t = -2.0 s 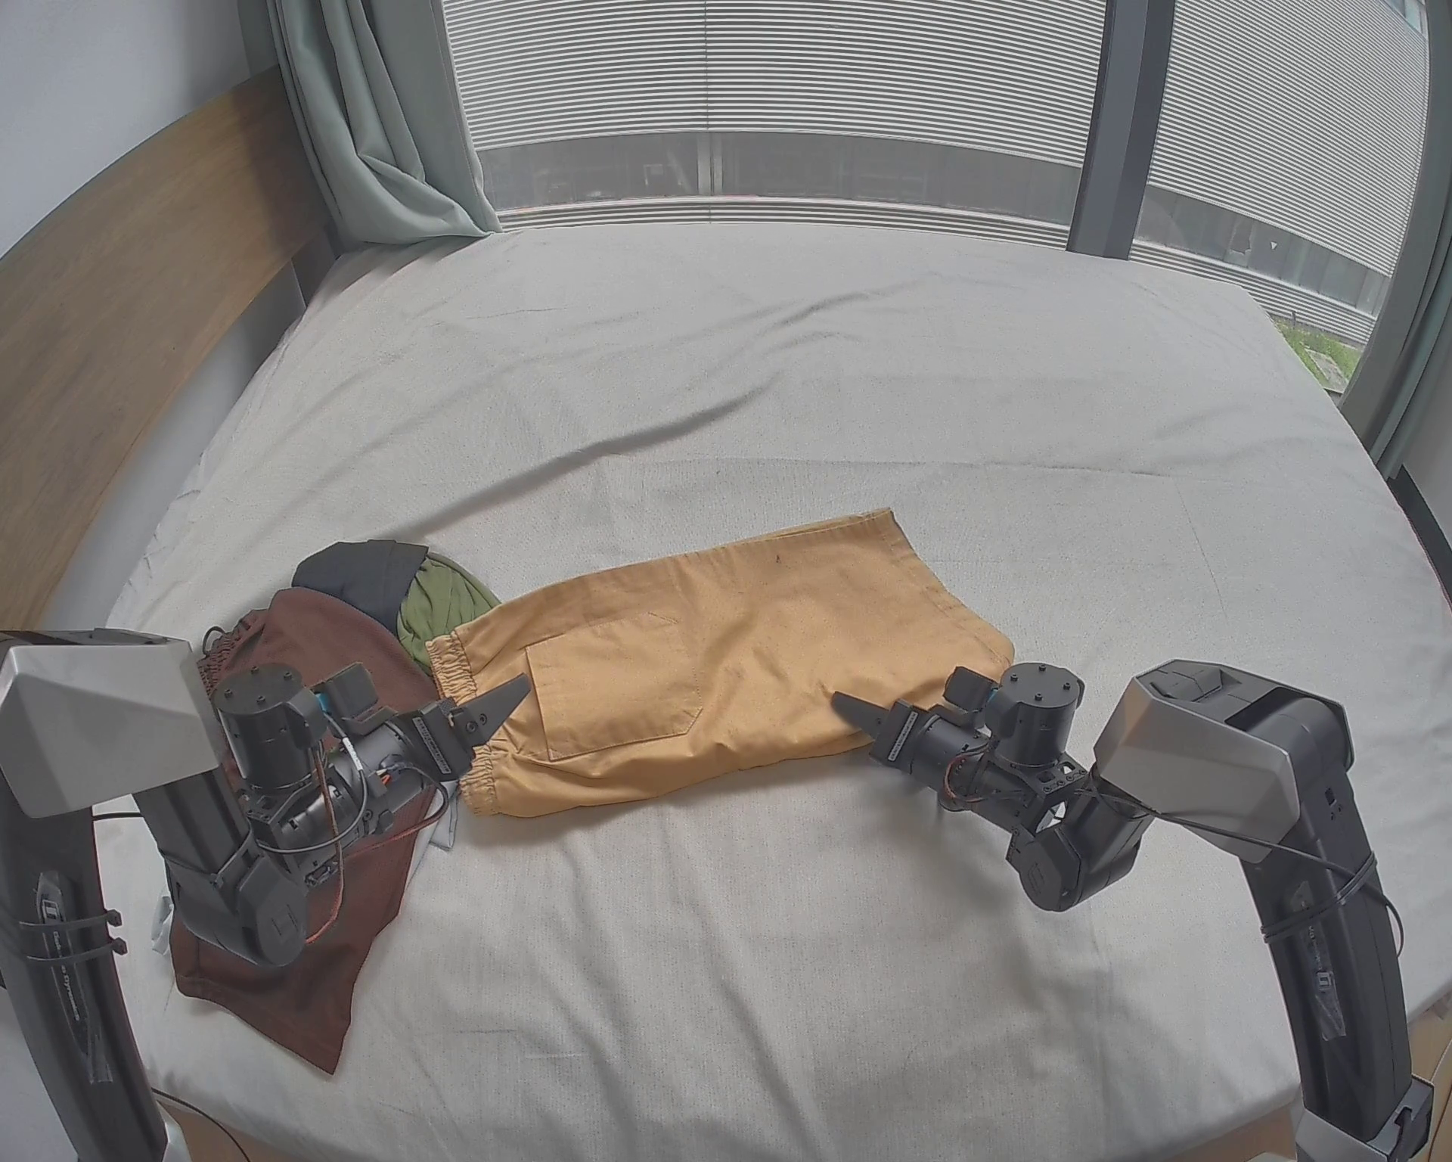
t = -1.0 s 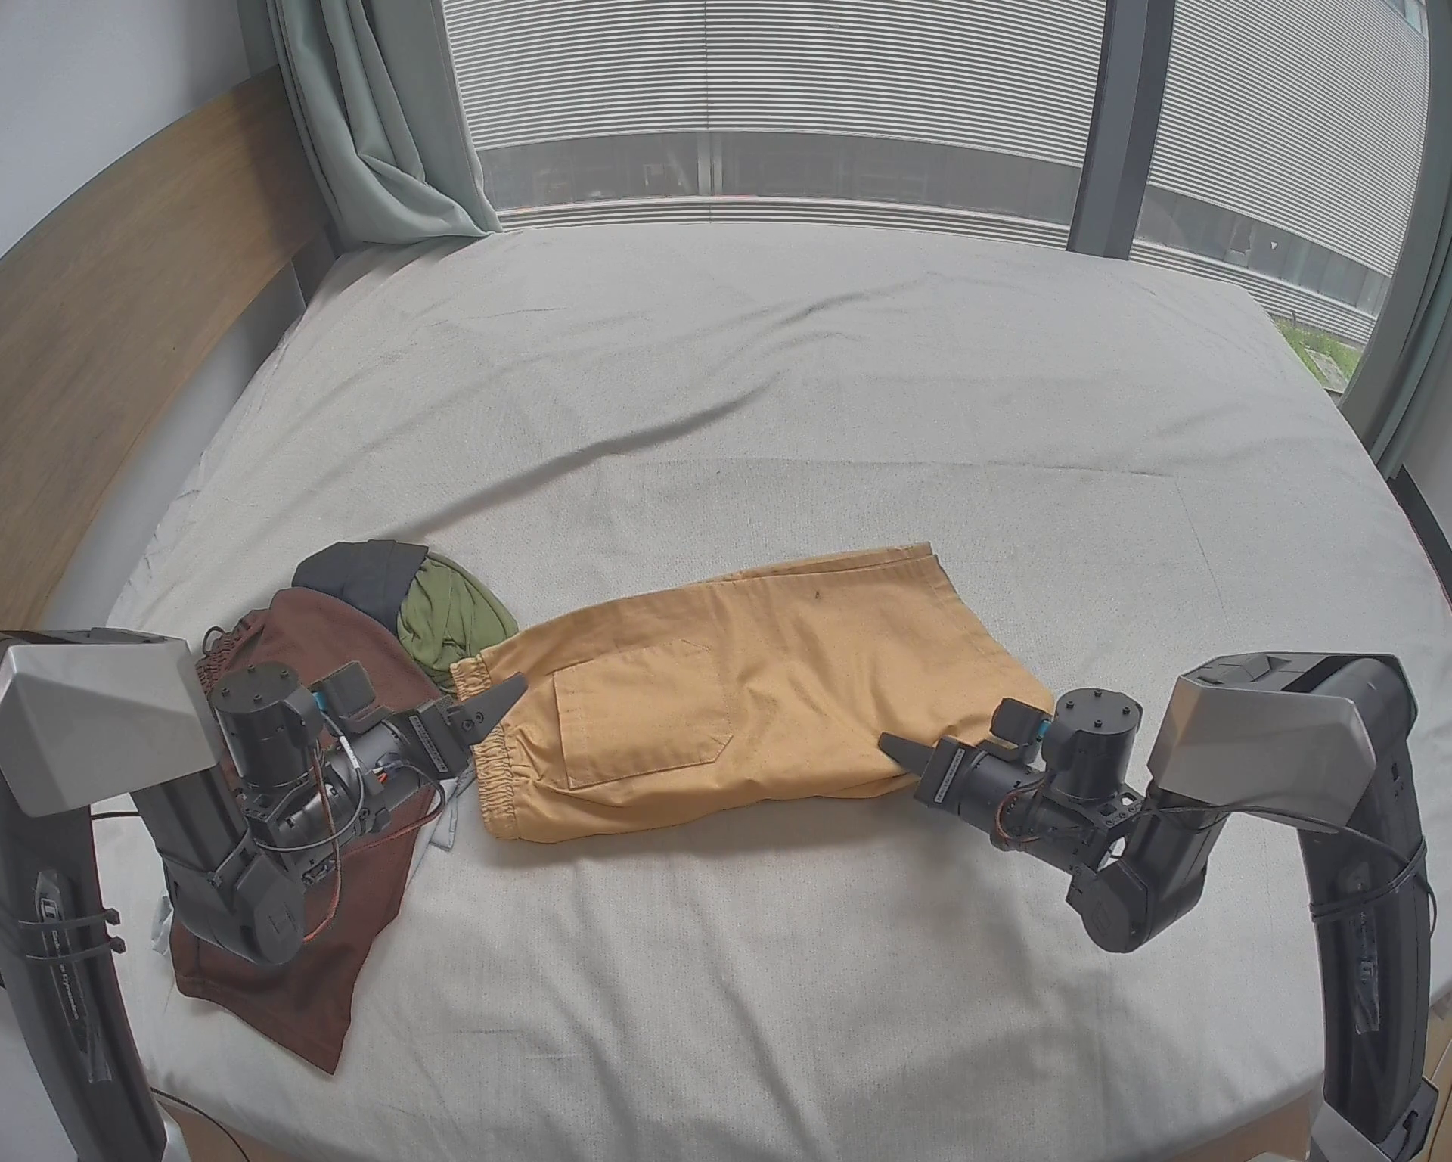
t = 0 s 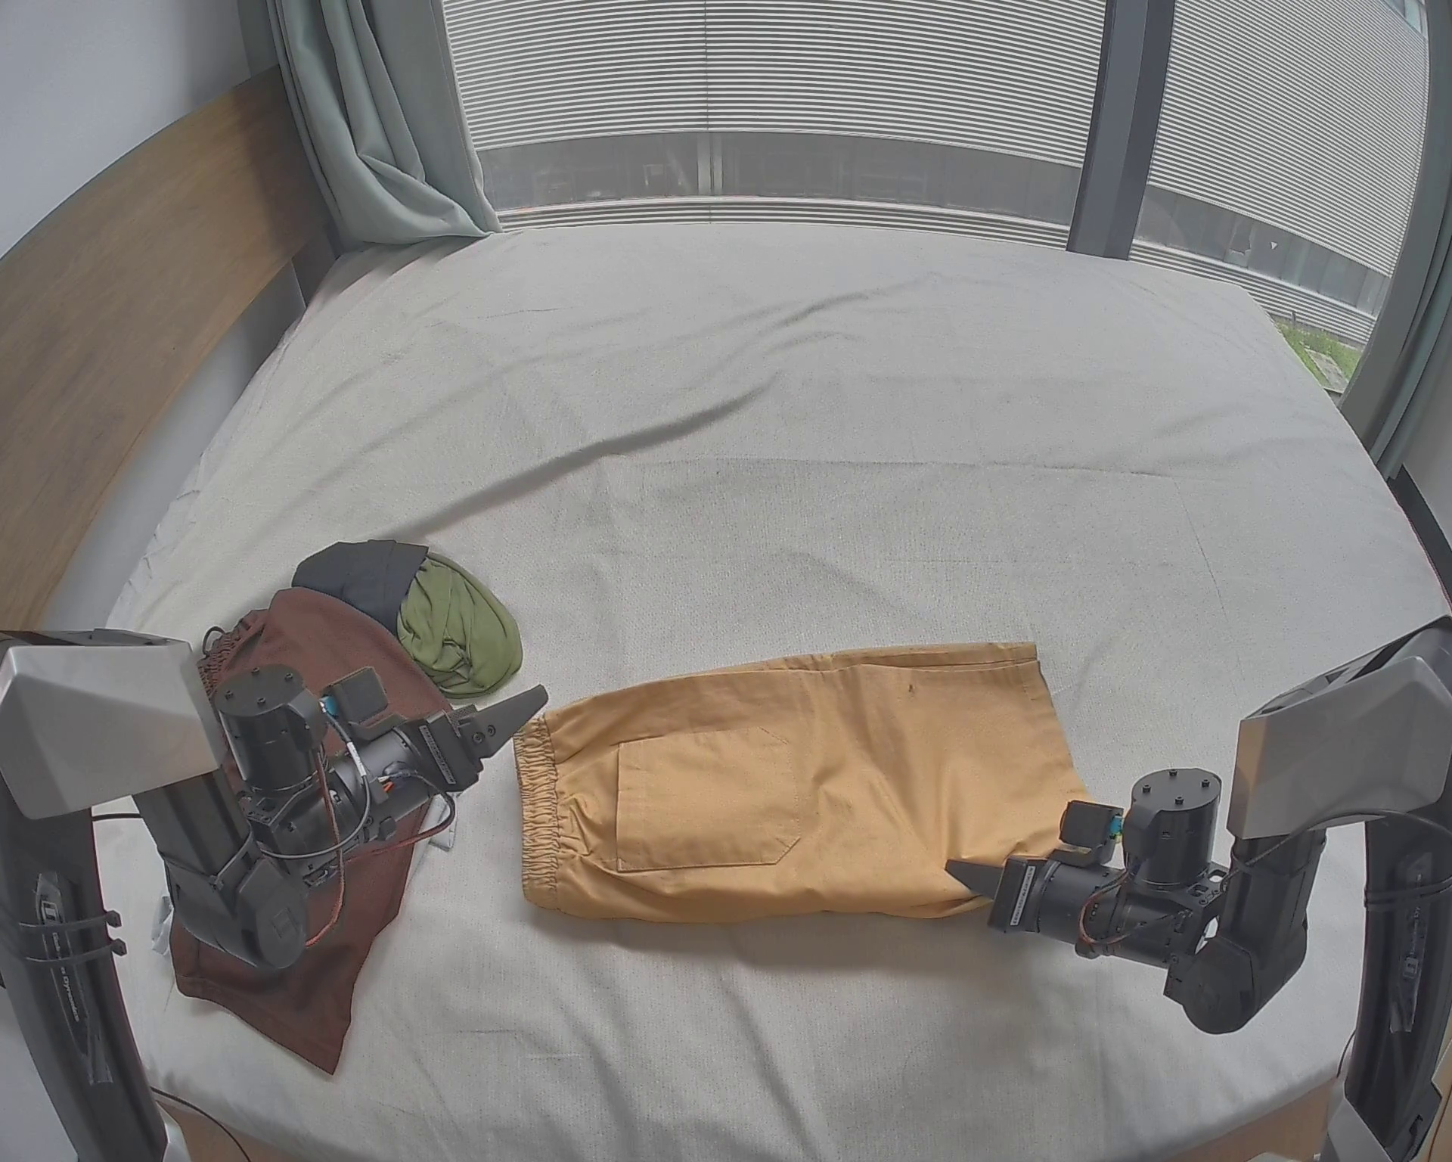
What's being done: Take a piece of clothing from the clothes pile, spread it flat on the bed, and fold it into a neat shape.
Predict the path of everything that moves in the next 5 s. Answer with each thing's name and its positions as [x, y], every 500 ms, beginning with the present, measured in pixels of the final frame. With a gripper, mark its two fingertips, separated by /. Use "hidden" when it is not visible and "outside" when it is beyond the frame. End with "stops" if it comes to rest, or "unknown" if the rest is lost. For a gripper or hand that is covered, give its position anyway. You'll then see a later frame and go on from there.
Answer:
robot's left gripper: [476, 713]/[543, 698] [479, 727]/[545, 716] [481, 728]/[547, 717] [482, 727]/[549, 718] [484, 730]/[551, 721] stops
robot's right gripper: [950, 863]/[954, 863] [912, 907]/[983, 906] [879, 960]/[950, 938] [961, 703]/[1021, 713] [1000, 651]/[1055, 671] [997, 644]/[1052, 666] [980, 663]/[1036, 682] [980, 656]/[1036, 675] [1013, 673]/[1016, 674] [1026, 643]/[1029, 644] [1032, 637]/[1035, 639]

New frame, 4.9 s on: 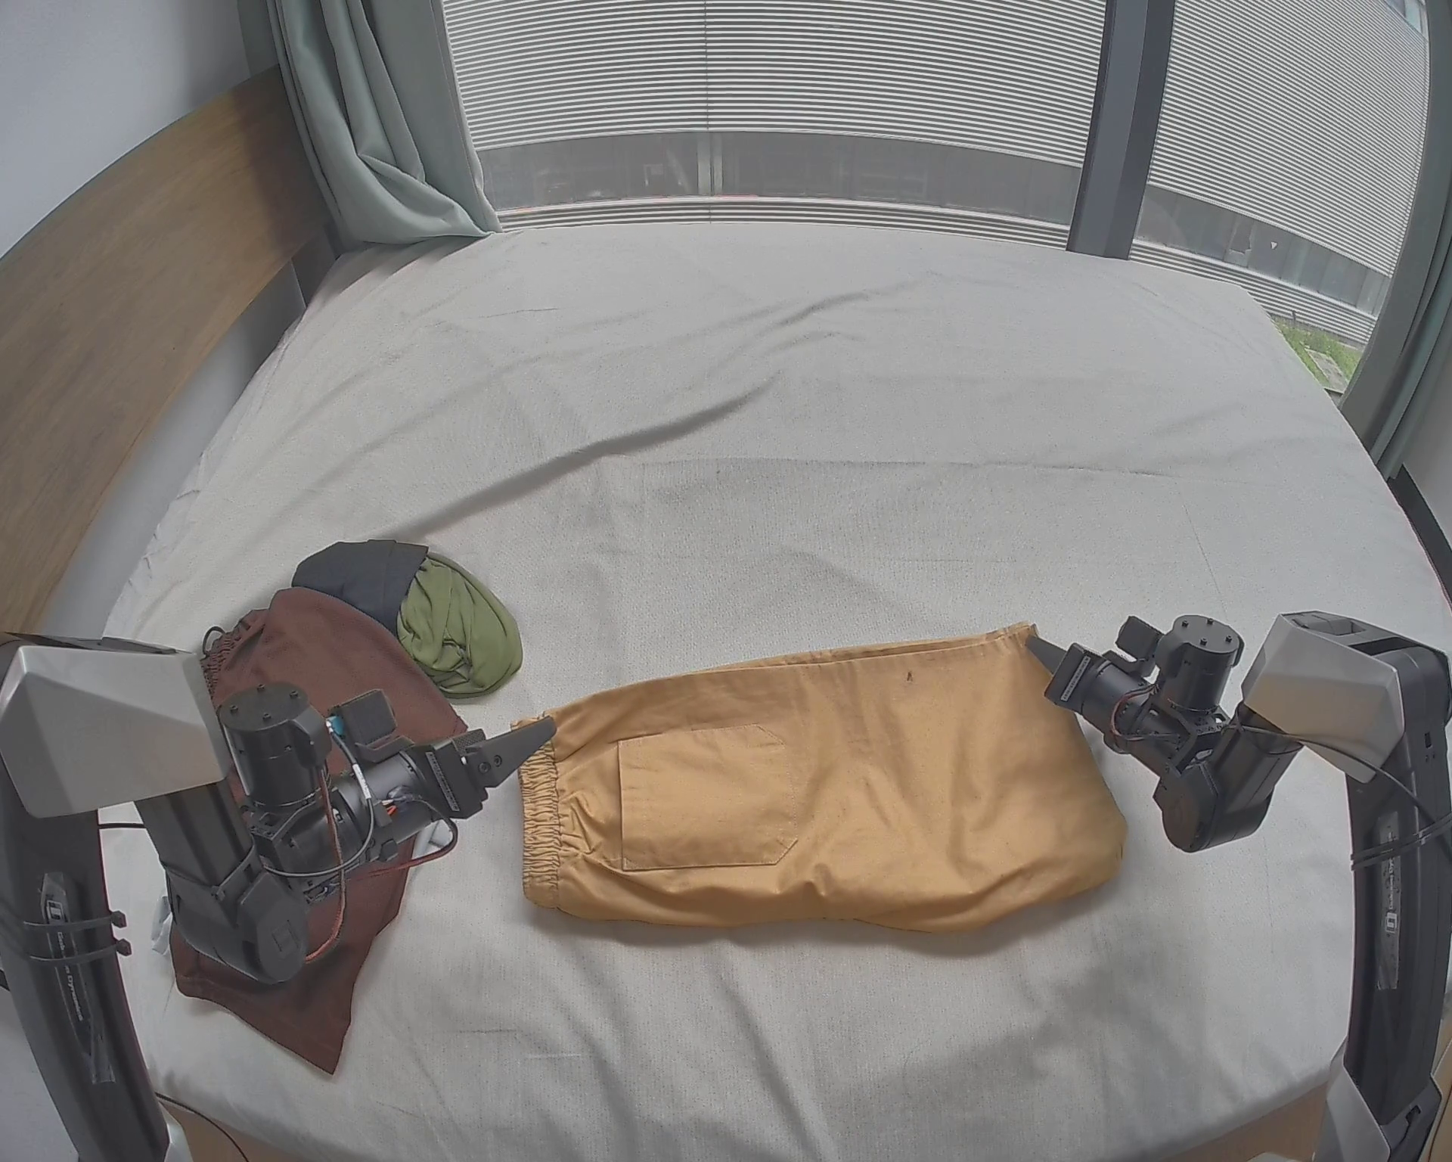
tan shorts: [828, 787] [828, 787] [828, 787] [828, 787] [828, 787] [828, 787] [828, 787] [828, 787] [828, 787] [819, 783] [796, 783]
robot's left gripper: [485, 737]/[552, 729] [487, 750]/[555, 743] [494, 766]/[561, 761] [496, 781]/[563, 775] [513, 823]/[581, 818] [545, 866]/[610, 852] [573, 850]/[635, 807] [577, 836]/[638, 790] [598, 819]/[607, 812] [585, 797]/[593, 790] [555, 785]/[564, 779]
robot's right gripper: [1033, 637]/[1036, 638] [1006, 633]/[1059, 653] [985, 687]/[1046, 697] [940, 768]/[1005, 759] [951, 755]/[1015, 746] [953, 758]/[1017, 750] [949, 767]/[1013, 758] [945, 778]/[1010, 768] [944, 783]/[1009, 773] [941, 791]/[1007, 782] [936, 804]/[1003, 793]

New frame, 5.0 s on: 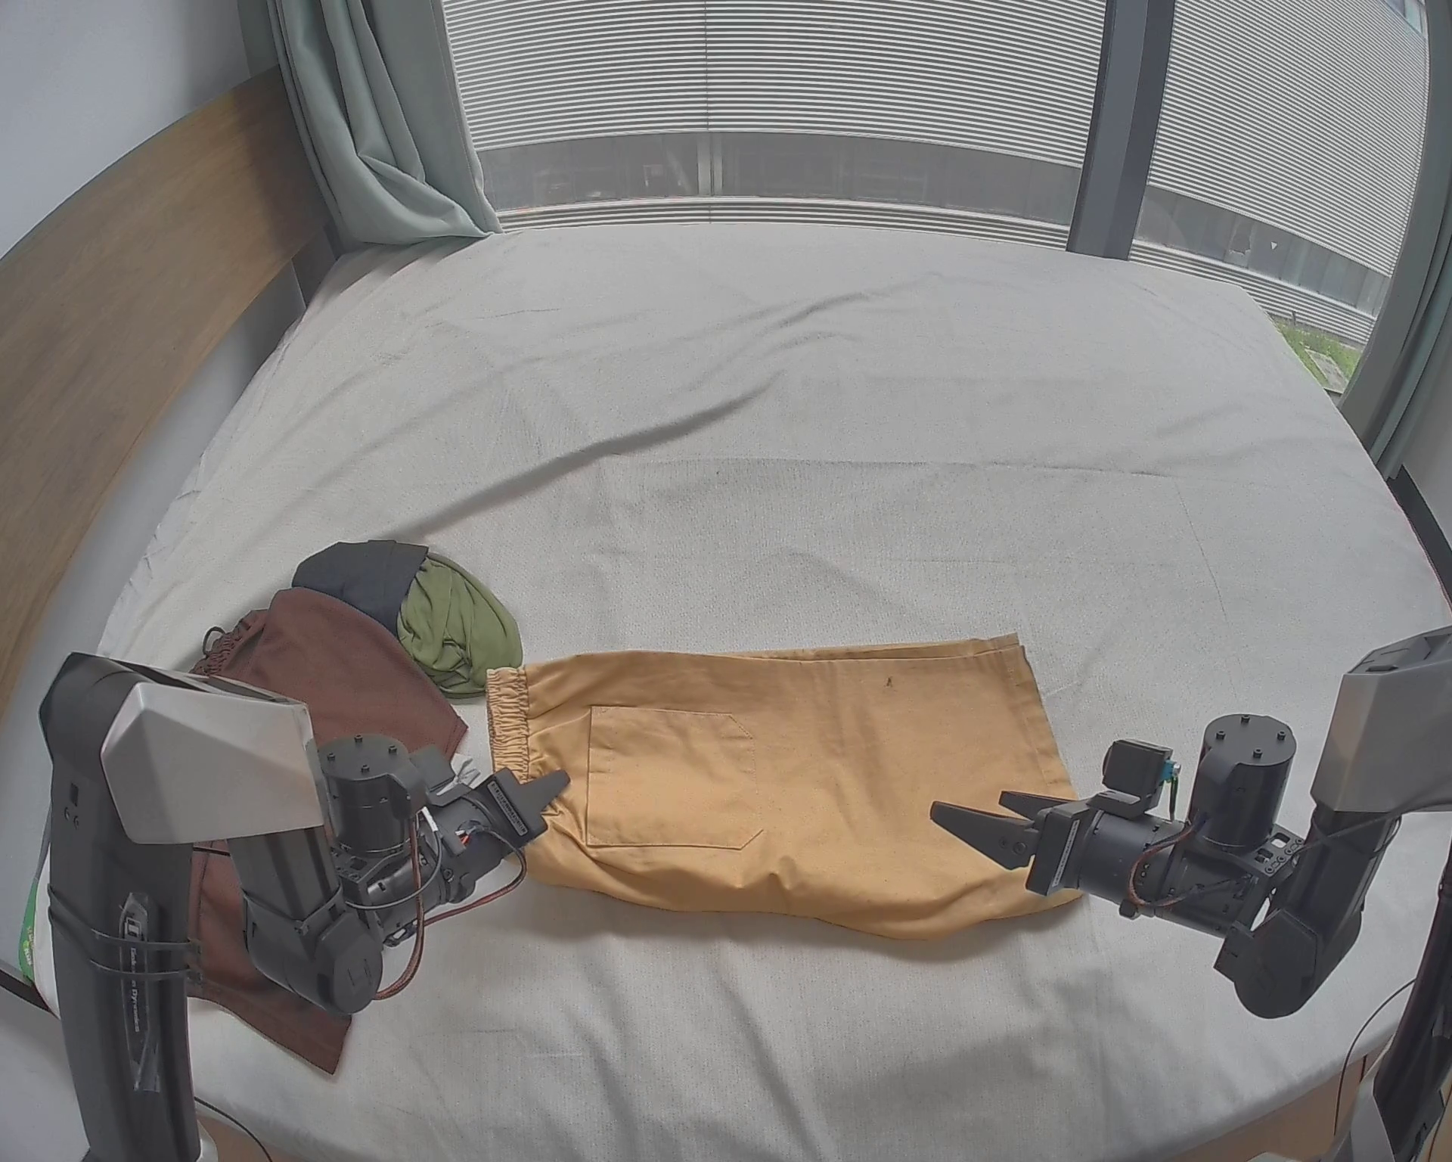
tan shorts: [796, 783] [760, 794] [717, 806] [685, 817] [692, 817] [710, 817] [735, 813] [760, 809] [785, 810] [807, 815] [822, 822]
robot's left gripper: [555, 785]/[564, 779] [516, 793]/[525, 787] [461, 796]/[470, 791] [425, 802]/[433, 796] [455, 785]/[463, 780] [489, 759]/[498, 755] [543, 747]/[553, 743] [624, 717]/[633, 712] [715, 730]/[725, 726] [795, 756]/[805, 752] [824, 782]/[834, 779]
robot's right gripper: [936, 804]/[1003, 793] [929, 819]/[997, 805] [922, 828]/[990, 813] [915, 836]/[984, 820] [911, 838]/[981, 821] [912, 838]/[981, 819] [913, 835]/[982, 815] [917, 817]/[987, 798] [929, 797]/[997, 781] [944, 773]/[1011, 761] [944, 765]/[1011, 754]

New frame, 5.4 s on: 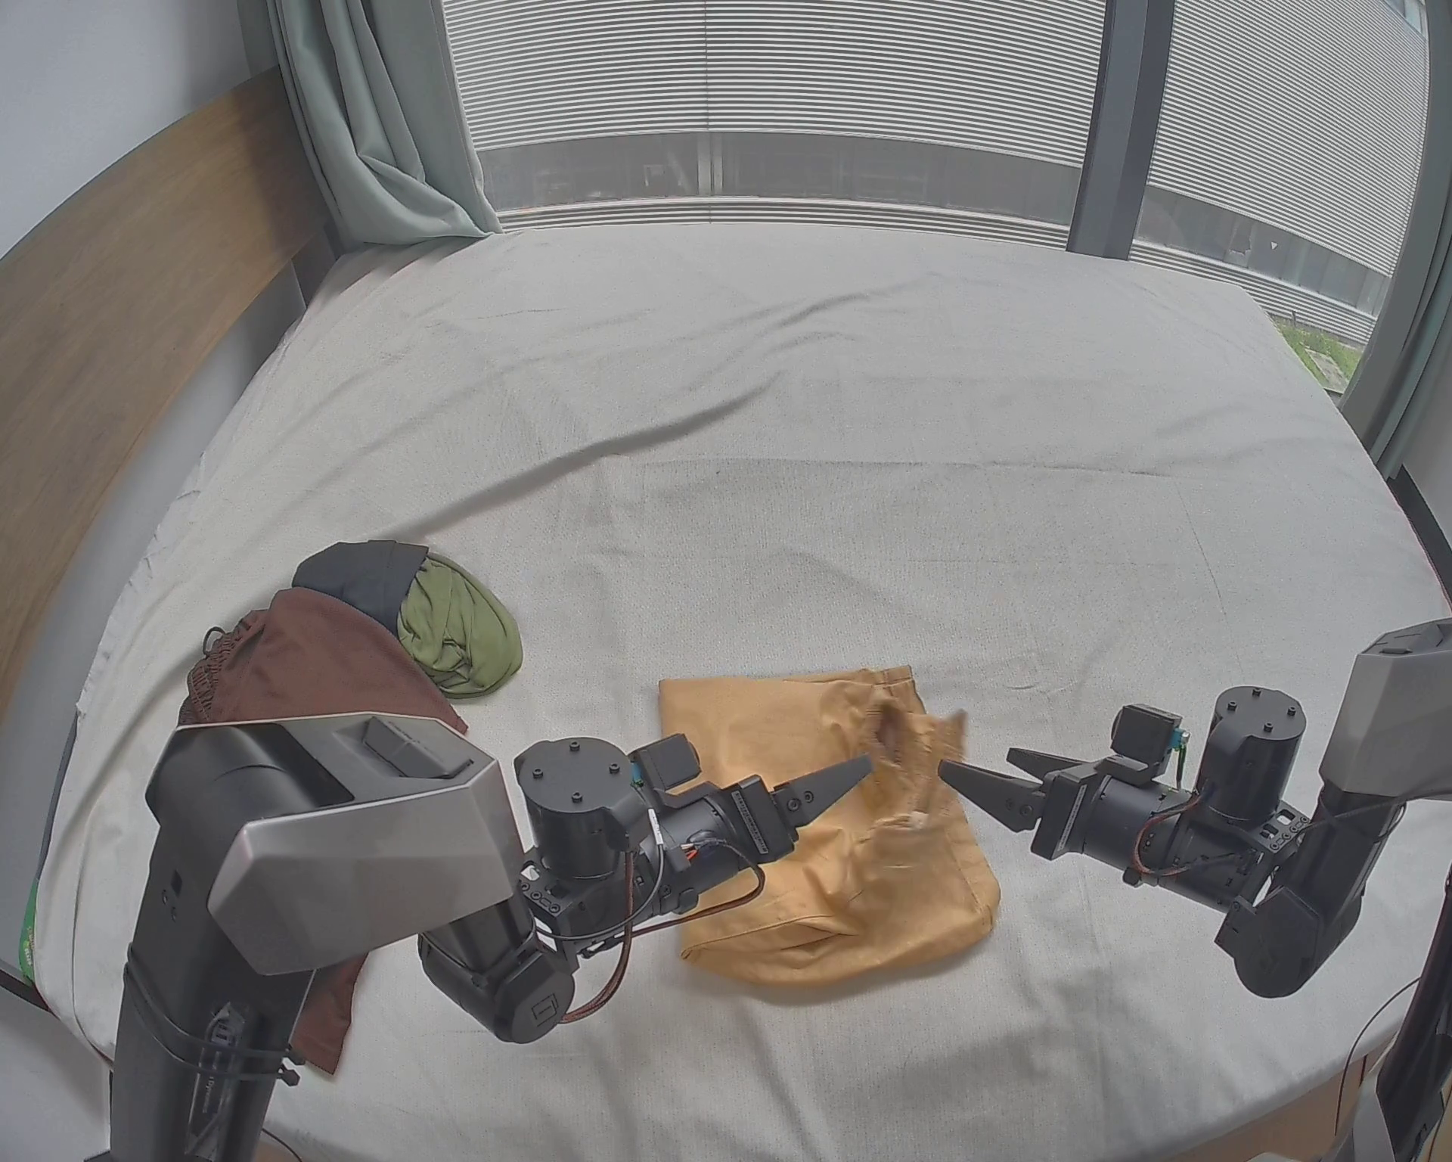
tan shorts: [828, 826] [826, 828] [826, 828] [826, 828] [826, 828] [826, 828] [826, 828] [825, 826] [821, 823] [810, 820] [799, 817]
robot's left gripper: [801, 789]/[867, 765] [747, 773]/[823, 753] [594, 723]/[675, 716] [505, 752]/[589, 807] [452, 776]/[531, 855] [449, 782]/[528, 862] stops
robot's right gripper: [944, 762]/[1011, 750] [942, 769]/[1009, 757] [921, 793]/[990, 775] [914, 800]/[983, 780] [921, 856]/[991, 842] [931, 871]/[1002, 868] [902, 849]/[961, 878] [873, 848]/[931, 881] [896, 866]/[907, 872] [876, 824]/[887, 830] [849, 796]/[859, 801]

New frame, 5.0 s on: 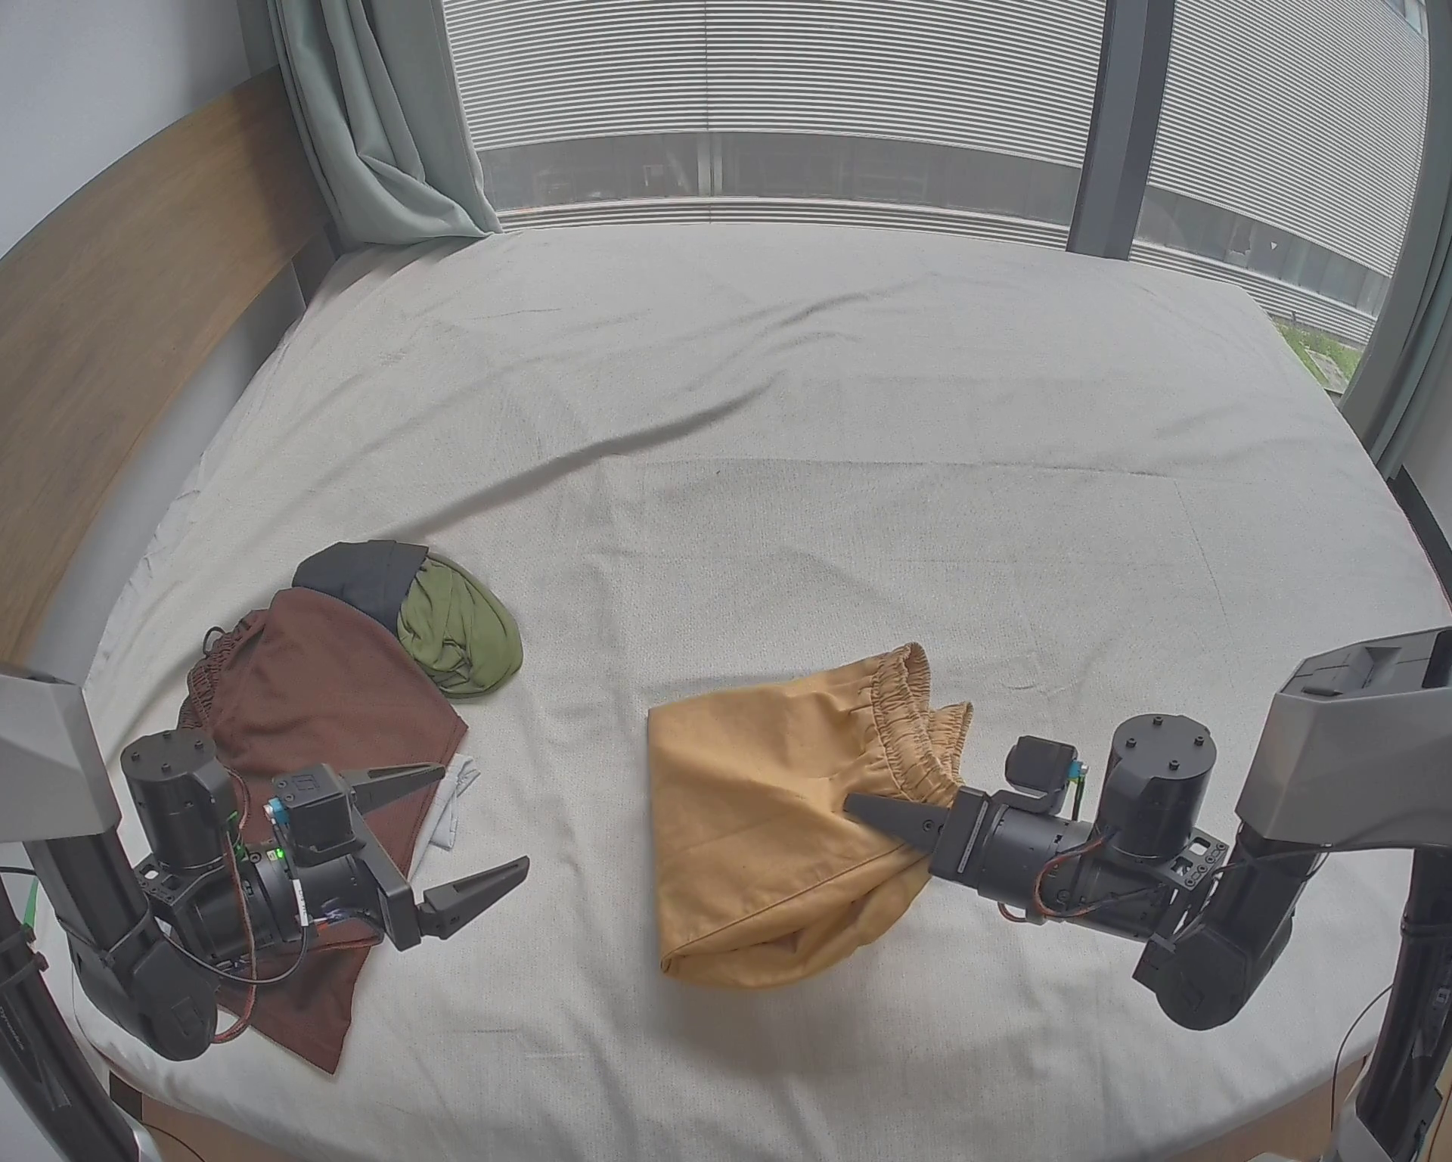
tan shorts: [799, 817] [808, 715] [816, 618] [803, 557] [797, 574] [793, 558] [785, 522] [789, 586] [799, 600] [810, 606] [810, 606]
robot's left gripper: [445, 775]/[524, 866] [451, 782]/[530, 876] [455, 784]/[534, 879] [463, 794]/[541, 890] [468, 805]/[545, 901] [469, 810]/[546, 906] [471, 815]/[548, 911] stops
robot's right gripper: [849, 796]/[859, 801] [854, 697]/[862, 702] [864, 564]/[871, 571] [847, 476]/[853, 484] [835, 531]/[842, 539] [831, 509]/[837, 517] [821, 450]/[828, 457] [832, 576]/[840, 581] [847, 595]/[855, 600] [853, 641]/[902, 665] [858, 630]/[909, 652]

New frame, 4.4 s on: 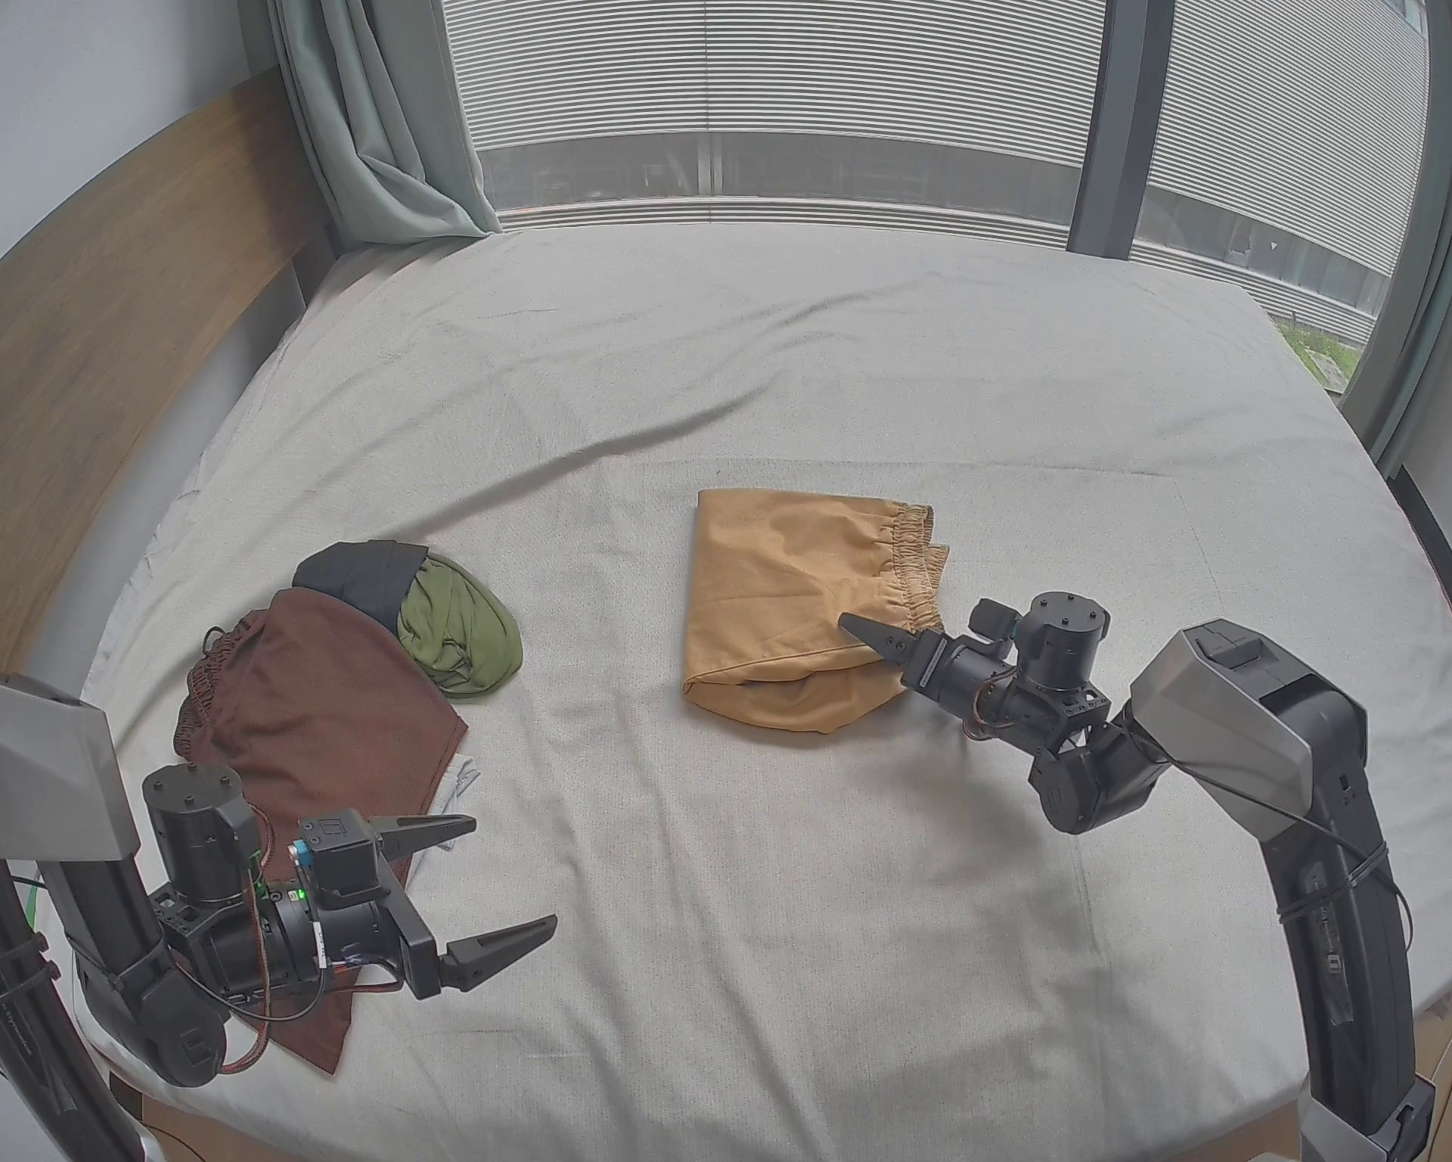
robot's left gripper: [475, 828]/[551, 923] [474, 823]/[551, 919] [474, 821]/[551, 917] [474, 824]/[551, 920] [475, 826]/[551, 922] [485, 814]/[561, 913] [553, 808]/[632, 951] [521, 838]/[600, 1059] [301, 788]/[362, 990] [157, 928]/[216, 1076] [95, 960]/[182, 1043]
robot's right gripper: [845, 619]/[892, 644] [860, 653]/[912, 673] [848, 512]/[895, 544] [823, 553]/[873, 585] [815, 647]/[867, 673] [837, 564]/[889, 596] [1008, 568]/[1078, 542] [1290, 660]/[1344, 577] [1396, 924]/[1450, 795] [1387, 961]/outside [1368, 977]/[1443, 907]

